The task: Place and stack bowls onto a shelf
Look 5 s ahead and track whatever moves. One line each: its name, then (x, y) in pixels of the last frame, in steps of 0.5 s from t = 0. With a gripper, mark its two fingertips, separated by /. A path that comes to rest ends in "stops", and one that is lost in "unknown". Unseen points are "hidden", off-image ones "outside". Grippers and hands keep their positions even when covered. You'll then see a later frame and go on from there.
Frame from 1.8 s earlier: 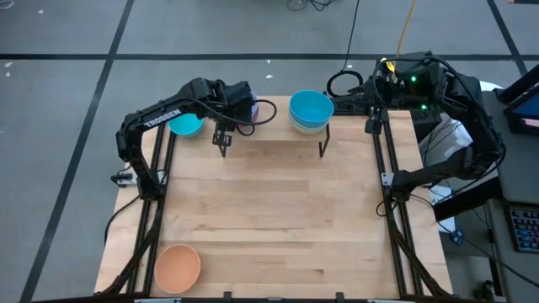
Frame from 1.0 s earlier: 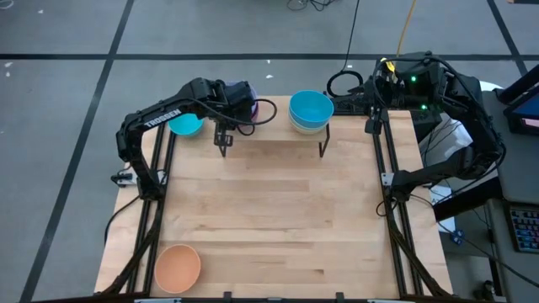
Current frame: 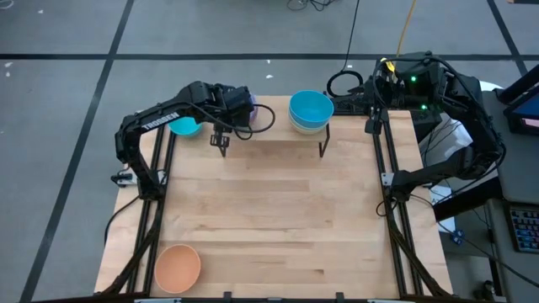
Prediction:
robot's left gripper: (229, 116)/(228, 123) (233, 105)/(233, 113) (234, 107)/(234, 108) (235, 112)/(235, 112) (234, 113)/(234, 113) (228, 89)/(228, 89) (218, 93)/(218, 93) (217, 93)/(217, 93) (215, 97)/(215, 97) (195, 118)/(195, 118) (182, 171)/(182, 171)
robot's right gripper: (347, 101)/(348, 92) (347, 101)/(348, 92) (347, 101)/(348, 92) (347, 101)/(348, 92) (347, 101)/(348, 92) (329, 108)/(331, 100) (313, 111)/(315, 104) (311, 116)/(313, 110) (323, 106)/(326, 100) (349, 101)/(352, 94) (352, 104)/(355, 98)

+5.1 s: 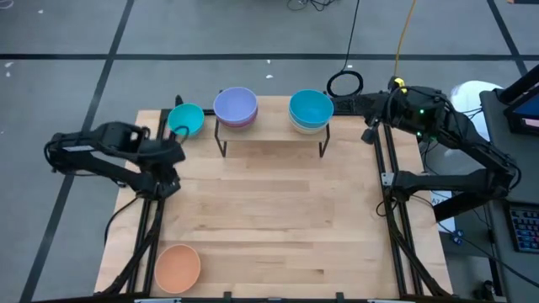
orange bowl: (178, 268) (178, 268) (178, 268) (178, 268) (178, 269) (193, 272) (213, 264) (231, 233) (231, 168) (230, 112) (228, 97)
robot's left gripper: (179, 180)/(179, 180) (174, 196)/(176, 200) (181, 221)/(183, 227) (180, 242)/(180, 249) (185, 245)/(185, 252) (193, 252)/(193, 254) (204, 250)/(204, 250) (222, 220)/(222, 220) (218, 147)/(219, 147) (213, 100)/(213, 100) (213, 88)/(214, 88)

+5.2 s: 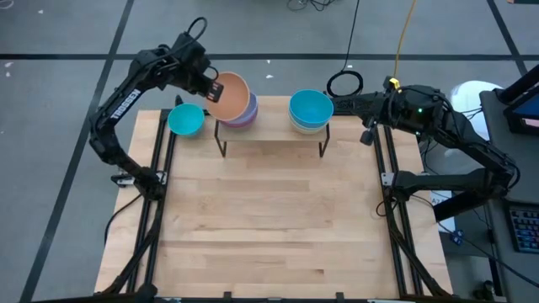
orange bowl: (227, 97) (225, 103) (227, 103) (233, 109) (234, 107) (232, 106) (231, 106) (234, 108) stops
pink bowl: (237, 110) (236, 114) (236, 116) (236, 119) (237, 122) stops
robot's left gripper: (211, 89)/(212, 89) (211, 95)/(212, 95) (211, 93)/(213, 94) (217, 98)/(220, 100) (222, 92)/(225, 94) (219, 89)/(222, 90) (220, 83)/(223, 85) (222, 90)/(225, 92) stops

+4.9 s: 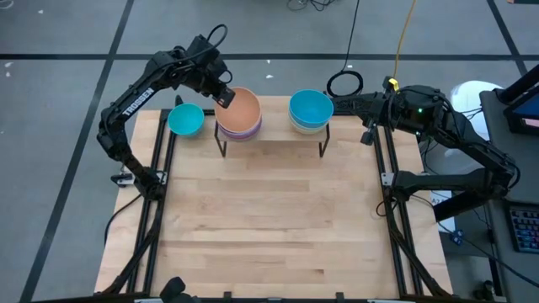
robot's left gripper: (226, 93)/(228, 94) (227, 94)/(228, 95) (227, 93)/(231, 97) (226, 90)/(230, 94) (228, 86)/(228, 87) (226, 83)/(226, 83) (232, 86)/(232, 86) (239, 89)/(240, 89) (232, 92)/(232, 92) (241, 133)/(241, 133) (249, 144)/(249, 145)

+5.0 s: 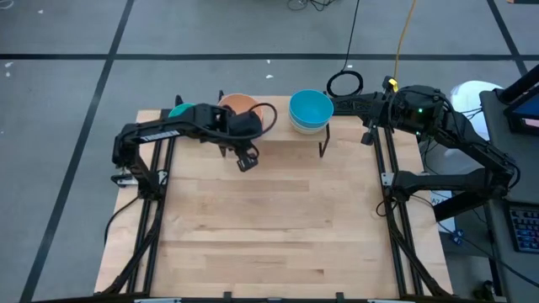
robot's left gripper: (249, 144)/(249, 145) (244, 140)/(244, 141) (242, 132)/(242, 132) (242, 135)/(242, 135) (225, 136)/(226, 136) (205, 104)/(205, 104) (187, 89)/(187, 89) (179, 87)/(187, 89) (174, 101)/(182, 100) (165, 130)/(173, 128) (169, 133)/(176, 131)

